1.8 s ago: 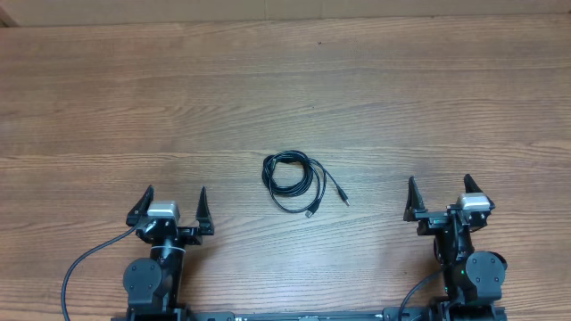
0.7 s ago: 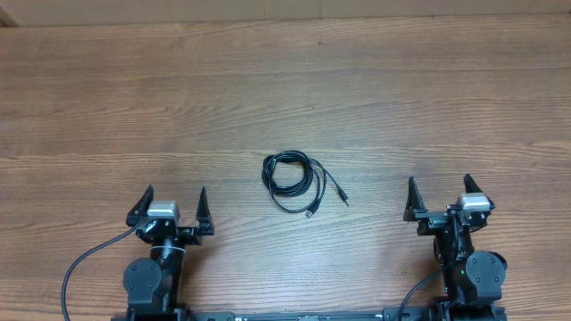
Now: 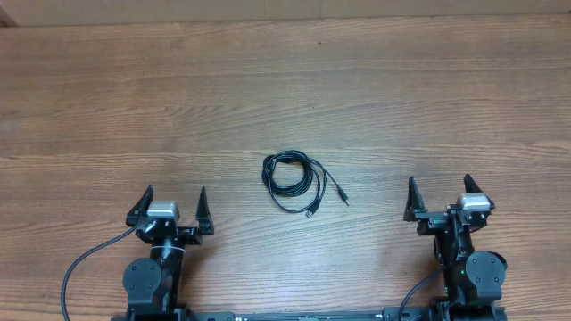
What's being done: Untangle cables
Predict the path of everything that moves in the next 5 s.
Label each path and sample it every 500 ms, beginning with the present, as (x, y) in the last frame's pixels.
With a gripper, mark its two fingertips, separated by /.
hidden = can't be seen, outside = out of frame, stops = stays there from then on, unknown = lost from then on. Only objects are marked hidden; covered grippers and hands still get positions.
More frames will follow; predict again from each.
tangled black cable bundle: (295, 180) (295, 180) (295, 180) (295, 180) (295, 180) (295, 180) (295, 180) (295, 180) (295, 180) (299, 166) (299, 158)
robot's left gripper: (154, 187)/(202, 188) (155, 187)/(203, 189) (145, 181)/(197, 183) (151, 142)/(205, 151) (228, 124)/(267, 158) (248, 127)/(281, 154) (254, 138)/(284, 158) (277, 130)/(297, 162) (286, 143)/(297, 174) (289, 155)/(290, 156) (264, 145)/(277, 149)

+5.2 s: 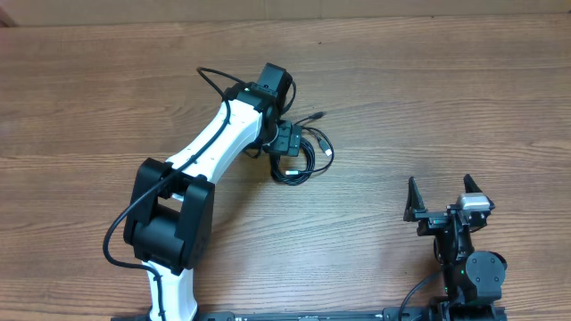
tangled black cable bundle: (298, 156) (298, 155) (297, 153) (297, 151) (281, 151) (256, 151) (245, 153) (255, 160) (276, 172) (298, 183) (309, 187)
robot's left gripper: (253, 145)/(292, 148) (256, 156)/(292, 151) (256, 156)/(278, 151) (261, 165)/(280, 158) (273, 162)/(273, 162) (230, 157)/(231, 157) (222, 156)/(222, 156) (233, 160)/(233, 160) (250, 160)/(250, 160) (282, 164)/(282, 164) (297, 171)/(297, 171)
robot's right gripper: (415, 179)/(464, 177) (415, 179)/(464, 177) (415, 179)/(464, 177) (415, 179)/(464, 177) (415, 179)/(464, 177) (415, 179)/(464, 177) (415, 179)/(464, 177) (407, 180)/(454, 175) (383, 196)/(389, 197) (382, 196)/(366, 215) (369, 198)/(352, 221)

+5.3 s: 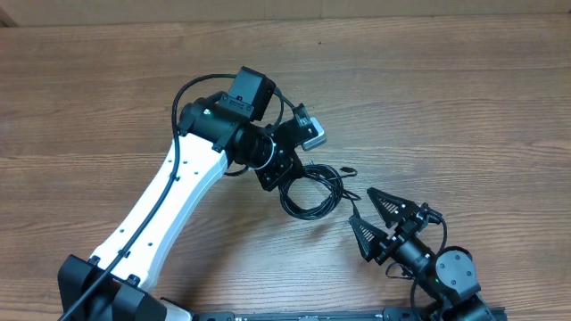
tangled black cable bundle: (315, 190) (321, 198) (325, 201) (325, 195) (328, 185) (330, 175) (322, 175) (312, 178) (304, 177) (291, 167) (292, 171)
robot's left gripper: (304, 174)/(304, 174) (317, 188)/(317, 188) (316, 189)/(316, 189) (310, 183)/(310, 183) (312, 169)/(313, 169) (318, 154)/(318, 154) (322, 157)/(322, 157) (328, 145)/(328, 145) (321, 145)/(322, 145) (293, 139)/(293, 139) (300, 155)/(301, 155)
robot's right gripper: (368, 192)/(353, 217) (368, 187)/(357, 207) (360, 189)/(355, 198) (356, 192)/(356, 192) (357, 180)/(357, 180) (337, 184)/(337, 184) (309, 182)/(309, 182) (304, 187)/(307, 189) (300, 188)/(311, 196) (301, 194)/(317, 207) (307, 209)/(328, 225)

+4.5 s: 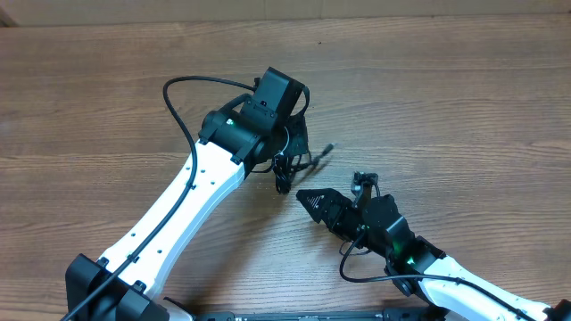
tangled black cable bundle: (291, 167) (292, 171) (298, 160) (297, 154) (297, 152) (297, 152) (298, 152) (302, 145) (306, 141) (311, 153) (316, 166)
robot's left gripper: (293, 139)/(293, 139) (300, 155)/(301, 155) (312, 140)/(347, 143) (291, 118)/(334, 123) (247, 138)/(271, 127) (276, 161)/(292, 147) (291, 158)/(291, 158) (286, 153)/(287, 153) (288, 142)/(288, 142) (306, 151)/(306, 151) (314, 162)/(314, 162)
robot's right gripper: (301, 194)/(317, 207) (307, 209)/(328, 225) (308, 214)/(332, 232) (309, 213)/(333, 232) (309, 213)/(333, 232) (310, 212)/(335, 231) (310, 212)/(335, 231) (308, 211)/(333, 227) (330, 178)/(341, 199) (337, 164)/(334, 197) (338, 156)/(332, 188)

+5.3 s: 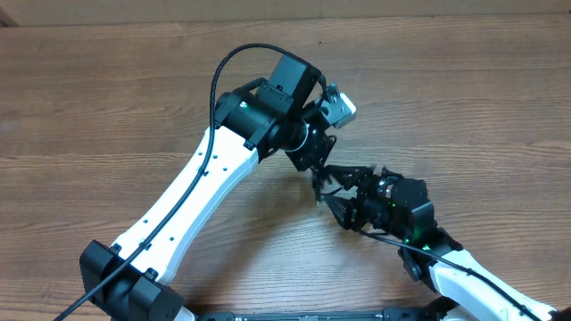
tangled black cable bundle: (319, 173) (317, 167) (327, 167) (322, 166) (292, 164) (282, 165) (271, 165) stops
robot's left gripper: (323, 145)/(323, 145) (332, 129)/(332, 129) (344, 136)/(344, 136) (349, 92)/(349, 92) (294, 90)/(295, 90) (261, 109)/(263, 108) (248, 135)/(258, 133) (227, 162)/(260, 156) (200, 175)/(245, 163) (219, 182)/(260, 172) (226, 179)/(256, 172)
robot's right gripper: (328, 170)/(326, 195) (318, 178)/(321, 203) (322, 166)/(323, 193) (306, 189)/(318, 212) (307, 200)/(325, 223) (319, 206)/(340, 232) (321, 203)/(343, 230) stops

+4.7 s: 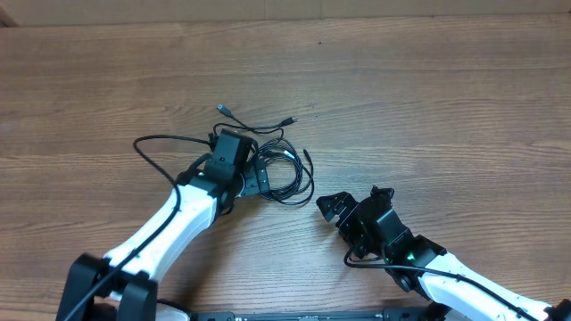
tangled black cable bundle: (271, 165) (271, 165) (271, 165) (270, 166) (273, 169) (275, 171) (275, 171) (273, 166) (276, 158) (291, 166) (305, 181)
robot's left gripper: (223, 182)/(259, 175) (227, 178)/(254, 169) (238, 177)/(243, 175) (240, 172)/(241, 171) (244, 173)/(244, 173) (221, 181)/(258, 162) (224, 189)/(252, 175) (232, 179)/(233, 179) (244, 150)/(244, 150) (270, 156)/(270, 156) (291, 167)/(291, 167)
robot's right gripper: (322, 202)/(344, 229) (322, 202)/(344, 229) (322, 202)/(344, 229) (322, 202)/(343, 229) (322, 203)/(343, 229) (322, 203)/(343, 229) (322, 203)/(343, 229) (322, 203)/(343, 229) (298, 200)/(318, 217) (295, 193)/(308, 215) (300, 177)/(320, 189)

